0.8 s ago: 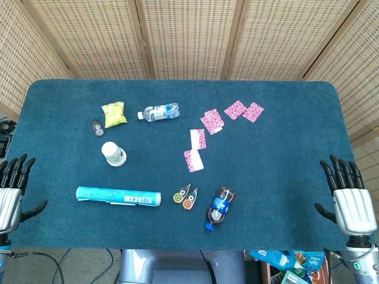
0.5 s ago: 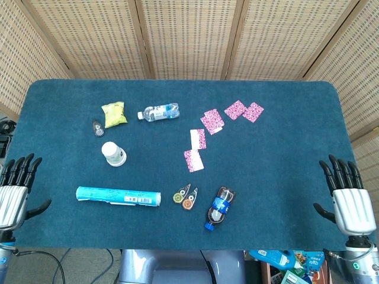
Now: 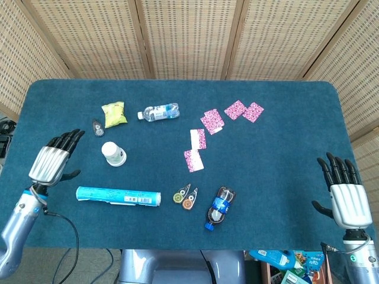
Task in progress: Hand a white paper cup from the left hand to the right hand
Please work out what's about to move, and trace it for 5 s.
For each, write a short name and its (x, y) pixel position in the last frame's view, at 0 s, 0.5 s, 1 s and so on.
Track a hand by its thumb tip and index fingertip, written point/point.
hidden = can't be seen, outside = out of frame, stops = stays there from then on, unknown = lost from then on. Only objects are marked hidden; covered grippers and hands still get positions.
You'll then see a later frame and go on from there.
white paper cup: (114, 154) (114, 154) (114, 154) (117, 151) (131, 148) (169, 151) (194, 147) (202, 145) stops
left robot hand: (80, 171)/(85, 131) (105, 162)/(113, 134) (107, 160)/(113, 138) (110, 156)/(113, 137) (122, 154)/(122, 134) (158, 155)/(157, 135) (182, 151)/(182, 132) (191, 148)/(190, 129) (193, 148)/(193, 130) stops
right robot hand: (312, 201)/(318, 158) (312, 200)/(317, 157) (311, 201)/(316, 157) (308, 200)/(312, 157) (302, 193)/(301, 155) (286, 176)/(276, 151) (261, 167)/(248, 150) (242, 165)/(230, 152) (221, 162)/(211, 153) (207, 159)/(199, 153) (206, 158)/(200, 152)

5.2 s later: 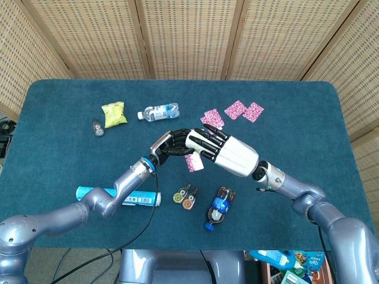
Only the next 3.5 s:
white paper cup: (204, 144) (205, 146) (205, 145) (198, 141) (174, 134) (141, 135) (118, 147) (110, 154)
white paper cup: hidden hidden hidden (221, 151) (233, 155) (245, 158) (262, 170) (284, 185)
left robot hand: (194, 150)/(192, 131) (195, 151)/(192, 132) (196, 152)/(193, 133) (189, 148)/(186, 130) (164, 137)/(162, 120) (135, 137)/(133, 119) (118, 144)/(113, 119) (114, 146)/(106, 106)
right robot hand: (207, 158)/(201, 153) (207, 159)/(202, 154) (209, 159)/(204, 154) (219, 162)/(215, 155) (240, 164)/(237, 158) (249, 165)/(245, 156) (253, 166)/(239, 150) (261, 166)/(238, 146)

